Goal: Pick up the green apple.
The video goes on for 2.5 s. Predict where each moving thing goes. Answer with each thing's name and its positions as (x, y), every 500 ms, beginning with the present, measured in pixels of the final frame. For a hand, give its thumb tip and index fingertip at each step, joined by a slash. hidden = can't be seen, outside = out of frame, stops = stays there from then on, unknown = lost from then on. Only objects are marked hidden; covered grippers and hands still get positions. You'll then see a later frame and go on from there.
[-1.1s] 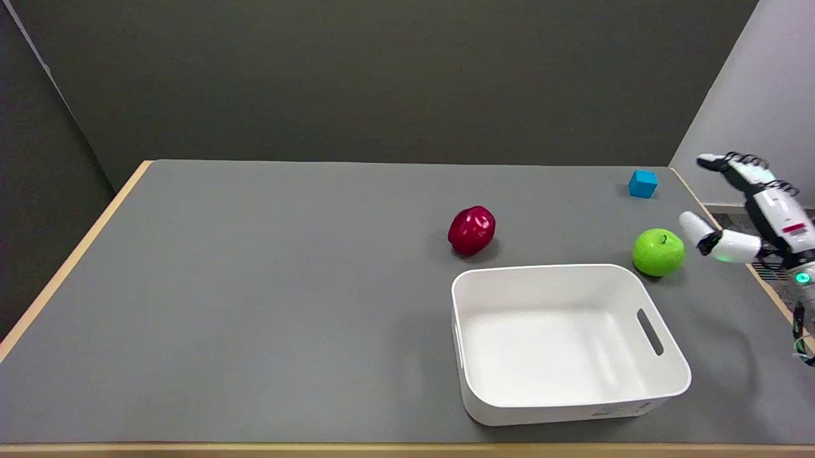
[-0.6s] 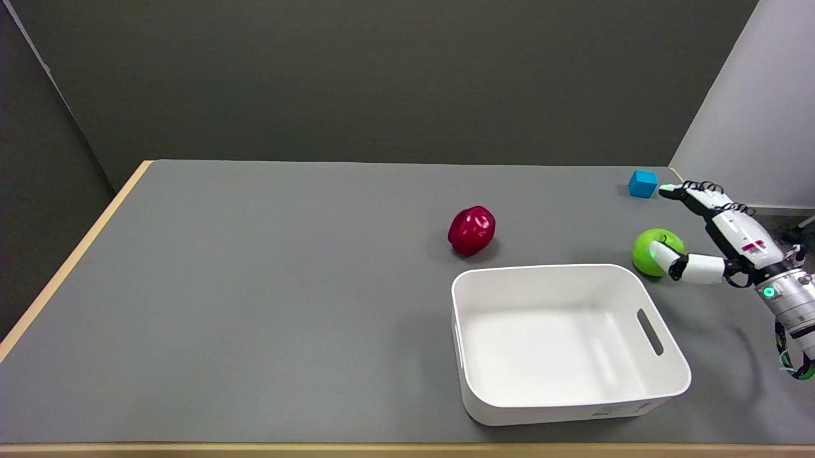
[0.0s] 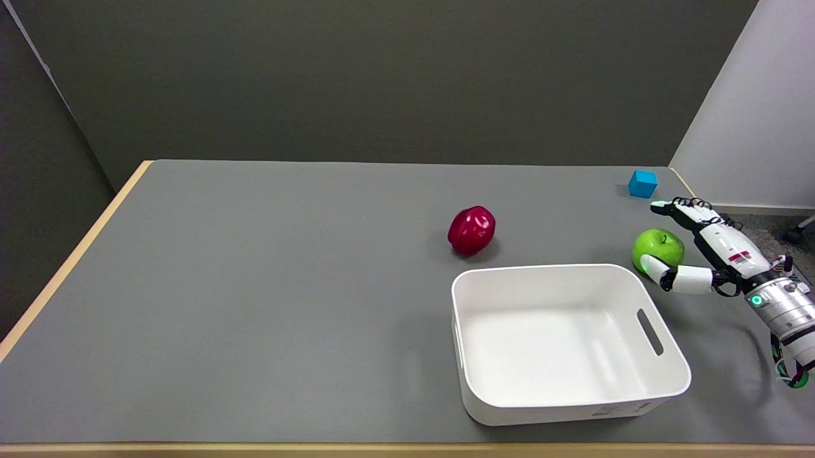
green apple: (658, 252) (658, 252) (658, 252) (658, 248) (661, 239) (663, 230)
white robot hand: (643, 258)/(652, 206) (639, 255)/(647, 205) (630, 260)/(636, 212) (626, 259)/(632, 215) (624, 248)/(635, 211) (622, 238)/(639, 208)

